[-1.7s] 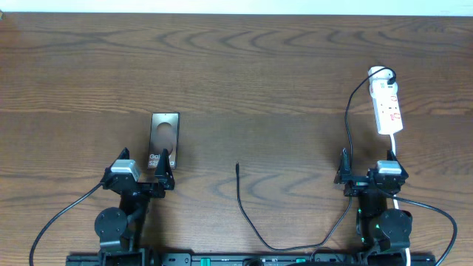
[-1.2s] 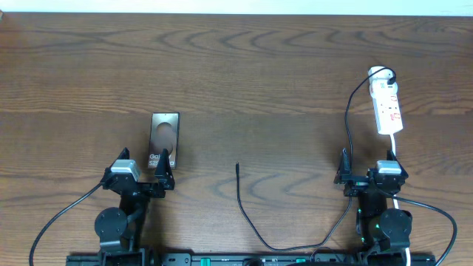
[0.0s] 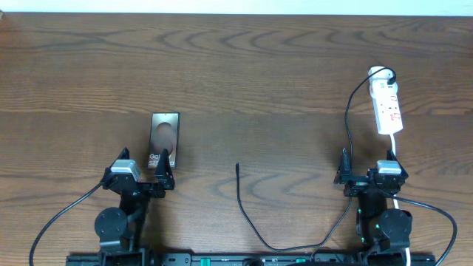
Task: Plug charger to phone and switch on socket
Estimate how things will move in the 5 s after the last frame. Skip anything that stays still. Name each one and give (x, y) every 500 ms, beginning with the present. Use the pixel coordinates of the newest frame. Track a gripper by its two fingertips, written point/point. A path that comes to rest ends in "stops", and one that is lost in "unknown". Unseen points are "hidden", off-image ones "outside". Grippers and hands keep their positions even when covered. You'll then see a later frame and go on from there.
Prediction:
robot's left gripper: (130, 151)/(166, 153) (130, 151)/(166, 153) (130, 151)/(166, 153) (130, 151)/(166, 153) (130, 151)/(166, 153) (130, 151)/(166, 153) (130, 151)/(166, 153) (125, 141)/(164, 144) (121, 110)/(160, 108) (132, 112)/(166, 108) (133, 113)/(168, 109)

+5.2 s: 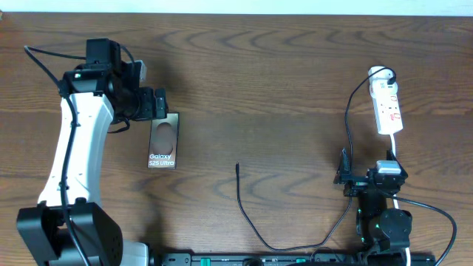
robot's left gripper: (131, 113)/(167, 109) (135, 118)/(170, 116) (140, 127)/(174, 124) (149, 132)/(182, 132) (149, 140)/(182, 140) (150, 142)/(182, 142) (150, 140)/(182, 140) (147, 139)/(180, 140) (147, 139)/(180, 140) (147, 142)/(180, 142) (149, 142)/(181, 142)

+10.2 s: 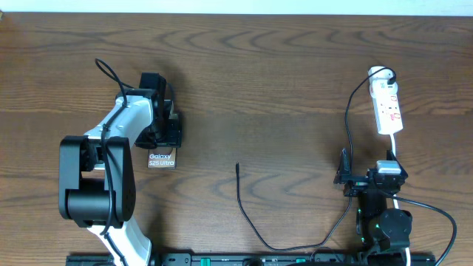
Galaxy smartphone: (164, 140) (164, 140) (164, 140) (165, 135) (163, 126) (180, 123) (196, 123) (213, 123) (218, 123) (220, 121) (215, 119)
robot's left gripper: (154, 145)/(177, 146) (154, 145)/(177, 146) (154, 145)/(177, 145) (154, 140)/(177, 140) (152, 130)/(176, 130) (172, 128)/(194, 125) (196, 132)/(212, 117) (211, 133)/(221, 110) (218, 134)/(224, 106) (221, 133)/(225, 104) (217, 130)/(219, 100)

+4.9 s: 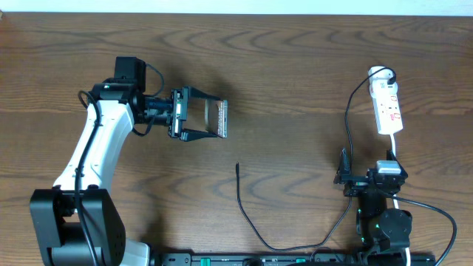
Galaxy smartphone: (216, 118) (208, 122) (200, 125) (199, 130) (194, 131) (189, 133) (189, 139) (197, 143) (209, 146) stops
robot's left gripper: (217, 130)/(219, 100) (217, 130)/(219, 100) (204, 136)/(211, 109) (199, 142)/(209, 118) (192, 143)/(203, 119) (184, 145)/(193, 121) (187, 152)/(194, 128) (198, 156)/(207, 132) (209, 159)/(218, 135) (210, 160)/(219, 136) (215, 160)/(224, 136)
robot's right gripper: (345, 150)/(386, 151) (345, 150)/(386, 151) (343, 150)/(384, 151) (314, 157)/(346, 148) (284, 123)/(297, 116) (249, 119)/(256, 125) (219, 132)/(231, 143) (209, 138)/(223, 147) (210, 140)/(220, 148) (212, 143)/(220, 149) (213, 144)/(219, 148)

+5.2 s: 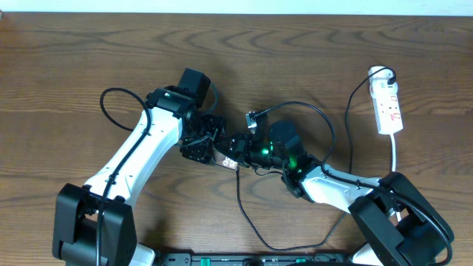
Galaxy smartphone: (214, 147) (214, 147) (213, 147) (219, 146) (230, 137) (231, 125) (229, 113) (215, 117) (210, 120) stops
robot's left gripper: (215, 160)/(224, 136) (215, 160)/(224, 136) (214, 161)/(225, 135) (211, 156)/(224, 126) (205, 131)/(219, 103) (195, 120)/(204, 96) (198, 119)/(201, 95) (199, 115)/(201, 89) (206, 114)/(207, 87) (206, 111)/(207, 89) (206, 105)/(207, 95)
robot's right gripper: (214, 144)/(219, 148) (217, 146)/(218, 147) (217, 146)/(217, 147) (224, 143)/(224, 143) (237, 134)/(237, 135) (238, 115)/(238, 115) (237, 112)/(237, 112) (218, 119)/(218, 119) (214, 119)/(214, 119) stops

